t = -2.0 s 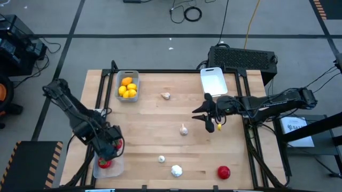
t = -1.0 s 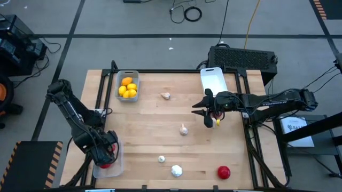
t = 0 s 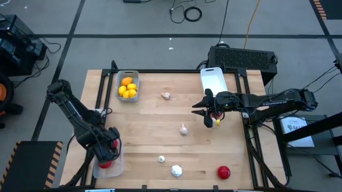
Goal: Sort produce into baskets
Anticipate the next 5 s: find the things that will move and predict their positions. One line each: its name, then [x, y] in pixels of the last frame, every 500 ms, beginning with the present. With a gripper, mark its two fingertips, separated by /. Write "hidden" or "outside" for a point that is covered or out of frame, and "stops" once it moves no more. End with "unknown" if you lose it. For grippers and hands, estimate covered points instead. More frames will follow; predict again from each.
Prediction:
robot's right gripper: [191, 111]/[192, 107] [191, 111]/[192, 107] [191, 111]/[192, 107] [191, 111]/[192, 107] [191, 111]/[192, 107] [191, 111]/[192, 107] [191, 111]/[192, 107] [191, 111]/[192, 107] [181, 117]/[181, 113] [152, 134]/[151, 130] [129, 144]/[129, 143]

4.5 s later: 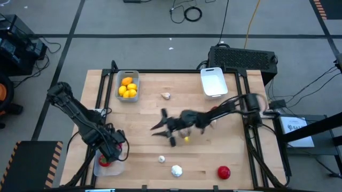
robot's left gripper: [115, 138]/[118, 152] [116, 139]/[118, 153] [116, 140]/[117, 153] [116, 139]/[118, 152] [116, 139]/[118, 152] [130, 128]/[133, 141] [142, 112]/[145, 125] [144, 107]/[146, 122] [145, 103]/[147, 119] [148, 106]/[148, 121] [150, 107]/[150, 123]
robot's right gripper: [152, 134]/[151, 130] [129, 144]/[129, 143] [119, 144]/[119, 144] [118, 145]/[118, 145] [136, 141]/[136, 141] [179, 134]/[179, 134] [198, 130]/[198, 130] [225, 140]/[225, 139] [219, 166]/[225, 162] [220, 172]/[230, 165] [221, 176]/[229, 166]

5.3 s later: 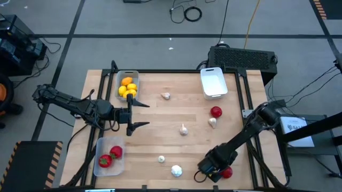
red tomato: [226, 172] [229, 174] hidden hidden [150, 139] [126, 144] [118, 151] [118, 145] [118, 141] stops
robot's left gripper: [150, 107]/[150, 122] [150, 107]/[150, 122] [150, 105]/[150, 120] [145, 97]/[145, 111] [135, 86]/[139, 99] [125, 75]/[132, 86] [124, 71]/[132, 81] [124, 75]/[132, 84] stops
robot's right gripper: [222, 177]/[230, 166] [226, 181]/[233, 170] [226, 182]/[232, 172] [188, 157]/[192, 148] [142, 143]/[142, 131] [120, 153]/[118, 140] [117, 161]/[114, 148] [116, 154]/[115, 141] [116, 148]/[115, 136] [116, 148]/[115, 136] [116, 144]/[117, 131]

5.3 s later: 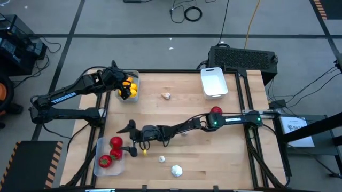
red tomato: [216, 112] [216, 112] [216, 112] [216, 112] [216, 112] [216, 112] [216, 112] [216, 112] [216, 112] [215, 112] [209, 111]
robot's left gripper: [123, 76]/[131, 86] [122, 79]/[129, 89] [124, 83]/[130, 93] [133, 92]/[138, 102] [152, 106]/[154, 117] [163, 114]/[164, 125] [163, 114]/[164, 126] [163, 114]/[164, 126] [163, 113]/[164, 125] [163, 113]/[164, 125] [156, 109]/[157, 120]
robot's right gripper: [116, 147]/[116, 132] [117, 147]/[116, 132] [161, 134]/[160, 119] [190, 121]/[190, 107] [210, 122]/[216, 111] [216, 117]/[227, 111] [211, 109]/[222, 103] [210, 109]/[222, 105] [212, 112]/[223, 109] [212, 112]/[222, 110] [205, 111]/[213, 108]

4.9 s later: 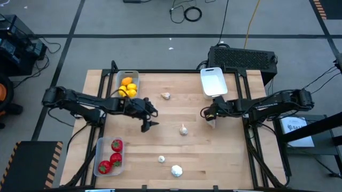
red tomato: [213, 111] [191, 110] [154, 127] [124, 139] [119, 141] [121, 140] [122, 139] [125, 139] [127, 141] [132, 146] [132, 145]
robot's left gripper: [158, 112]/[159, 123] [149, 100]/[150, 112] [139, 92]/[142, 103] stops
robot's right gripper: [207, 112]/[216, 109] [185, 112]/[190, 106] [147, 135]/[149, 124] [119, 143]/[119, 132] [115, 147]/[114, 134] [115, 146]/[115, 134] [115, 145]/[115, 131] [115, 145]/[115, 131] [116, 144]/[115, 131] [116, 143]/[116, 130] [125, 135]/[124, 121]

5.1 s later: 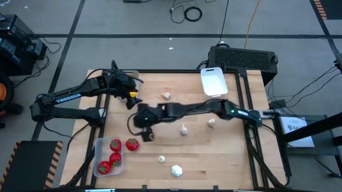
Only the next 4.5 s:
robot's left gripper: [138, 91]/[142, 101] [137, 104]/[140, 113] [139, 129]/[139, 139] [139, 139]/[138, 152] [135, 137]/[135, 151] [134, 138]/[133, 151] stops
robot's right gripper: [135, 133]/[133, 120] [179, 134]/[179, 121] [185, 148]/[182, 134] [189, 156]/[186, 141] [186, 159]/[187, 144] [183, 161]/[183, 146] [179, 155]/[179, 141] stops

